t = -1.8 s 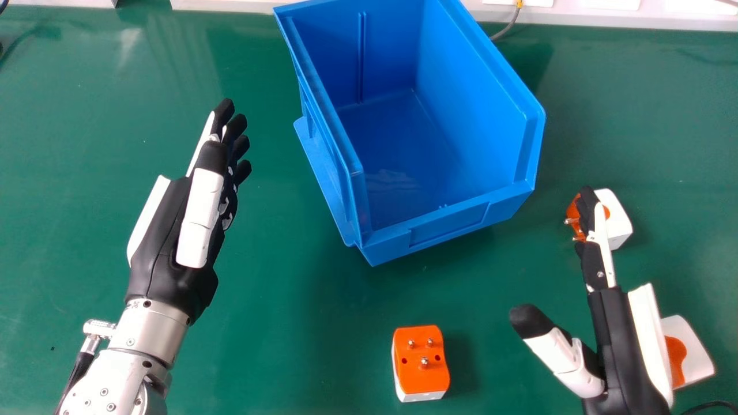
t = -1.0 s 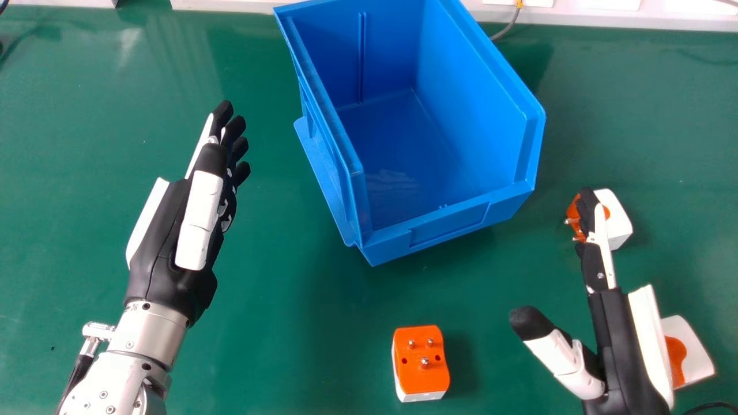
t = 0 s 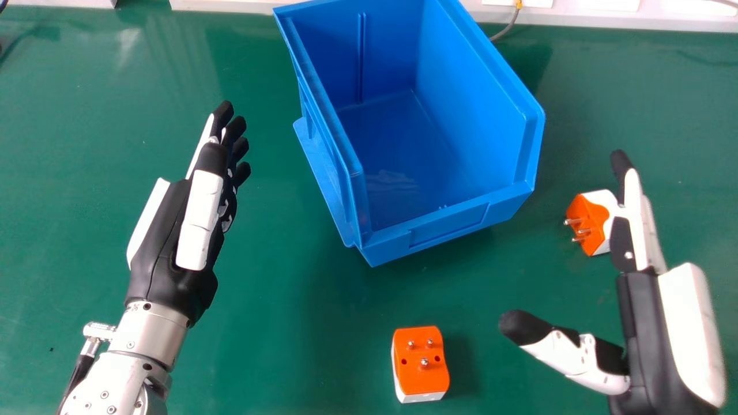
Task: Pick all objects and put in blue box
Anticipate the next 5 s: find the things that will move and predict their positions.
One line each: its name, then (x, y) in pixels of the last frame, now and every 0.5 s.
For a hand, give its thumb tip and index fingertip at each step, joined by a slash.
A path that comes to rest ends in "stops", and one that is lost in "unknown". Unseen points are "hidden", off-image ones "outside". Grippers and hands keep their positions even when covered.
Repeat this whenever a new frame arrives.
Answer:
orange and white plug adapter: hidden (673, 355) (673, 355) (673, 355) (673, 355) (673, 355) (673, 355) (672, 353) (670, 350) (668, 347) (664, 343)
left robot hand: (213, 149)/(225, 106) (212, 149)/(225, 107) (211, 144)/(225, 105) (209, 139)/(224, 102) (205, 137)/(223, 101) (204, 137)/(221, 100) (203, 137)/(221, 100) (200, 137)/(217, 99) (197, 136)/(213, 97) stops
right robot hand: (507, 323)/(618, 156) (528, 347)/(638, 174) (584, 382)/(681, 214) (630, 411)/(717, 249) (637, 414)/(716, 263) (639, 414)/(703, 266) (669, 414)/(707, 292) (669, 413)/(706, 285) (670, 412)/(704, 278) (670, 409)/(701, 271) (672, 404)/(697, 264)

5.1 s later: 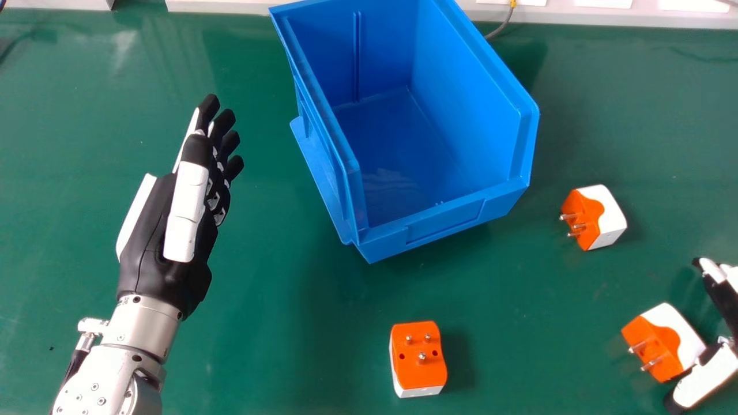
orange and white plug adapter: (663, 342) (656, 339) (658, 333) (660, 331) (660, 329) (656, 323) (635, 294) (594, 271) (544, 262) (501, 235) (487, 148)
left robot hand: (197, 139)/(211, 99) (198, 136)/(213, 96) (198, 137)/(214, 98) (200, 136)/(215, 97) (200, 134)/(215, 96) (201, 134)/(216, 96) (201, 133)/(216, 94) (204, 134)/(220, 95) (211, 136)/(226, 99) (217, 137)/(233, 102) (223, 138)/(237, 104)
right robot hand: (672, 403)/(696, 263) (665, 403)/(661, 265) (641, 384)/(642, 265) (634, 377)/(638, 274) (626, 369)/(638, 287) (616, 359)/(635, 289) (594, 331)/(616, 259) (553, 310)/(573, 235) (506, 300)/(520, 225) (464, 273)/(474, 196) (449, 190)/(458, 108)

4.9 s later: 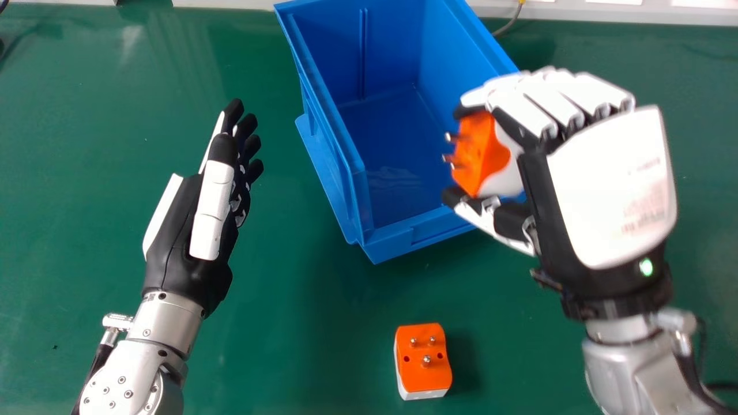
orange and white plug adapter: (488, 154) (483, 122) (479, 105) (476, 110) (464, 118) (444, 131) (435, 129) (439, 127) (444, 125) stops
blue plastic bin: (411, 124) (411, 124) (411, 124) (411, 124) (412, 124) (414, 122) (416, 121) (419, 120) (422, 118) stops
right robot hand: (449, 196)/(460, 113) (453, 166)/(450, 88) (458, 151)/(442, 79) (460, 153)/(436, 89) (450, 159)/(421, 98) (433, 171)/(399, 113) (423, 168)/(389, 111) (439, 166)/(399, 104) (455, 163)/(409, 96) (459, 164)/(411, 71) (438, 170)/(406, 24)

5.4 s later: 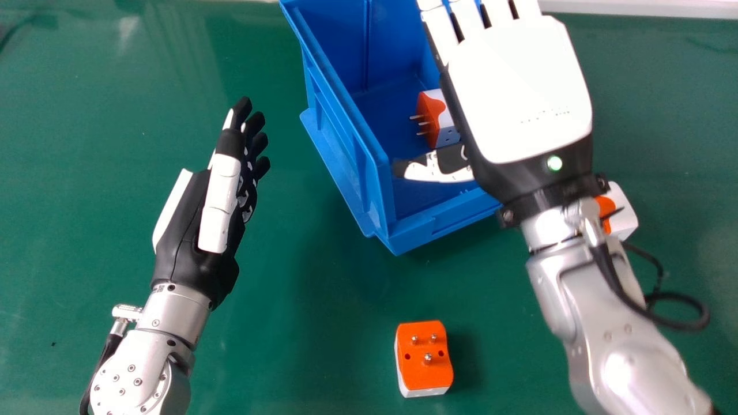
right robot hand: (398, 168)/(422, 0) (434, 167)/(521, 0) (508, 204)/(638, 8) (553, 276)/(661, 89) (576, 313)/(649, 147) (596, 320)/(646, 160) (607, 313)/(616, 169) (617, 305)/(587, 179) (624, 297)/(579, 179) (631, 300)/(574, 182) (619, 289)/(574, 193)

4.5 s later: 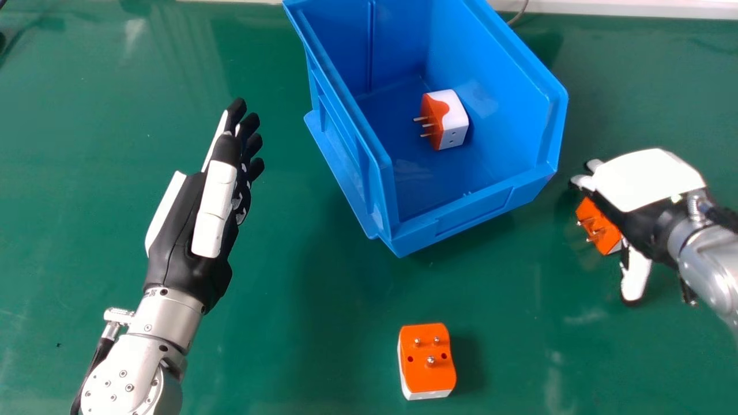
orange and white plug adapter: (609, 220) (609, 229) (608, 235) (604, 238) (599, 239) (602, 238) (612, 225) (626, 195) (604, 164) (582, 133) (553, 99)
right robot hand: (631, 300)/(574, 182) (619, 289)/(574, 193) (616, 279)/(580, 199) (622, 272)/(594, 198) (616, 275)/(593, 199) (618, 275)/(598, 199) (623, 263)/(614, 185) (632, 238)/(633, 155) (611, 212)/(610, 120) (589, 185)/(587, 84) (560, 154)/(557, 47)

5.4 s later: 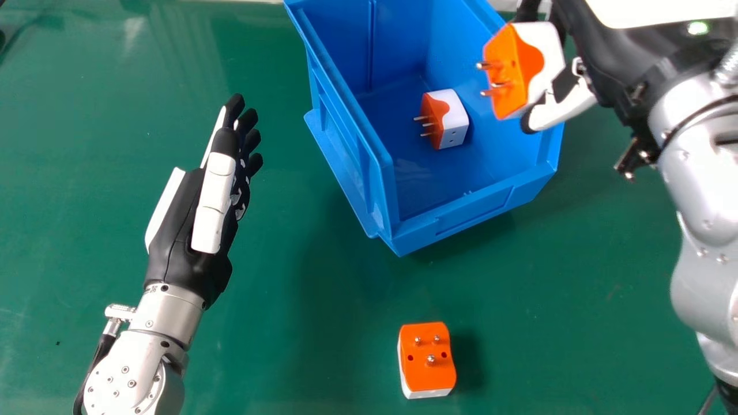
orange and white plug adapter: (522, 69) (459, 90) (444, 106) (430, 123) (415, 139) (438, 153) (423, 145) stops
right robot hand: (528, 124)/(525, 16) (479, 134)/(451, 41) (466, 146)/(433, 61) (453, 158)/(416, 81) (441, 171)/(398, 100) (476, 173)/(431, 93) (484, 166)/(432, 41) (472, 153)/(452, 0) (452, 168)/(488, 0) (445, 273)/(488, 24) (428, 344)/(434, 118)

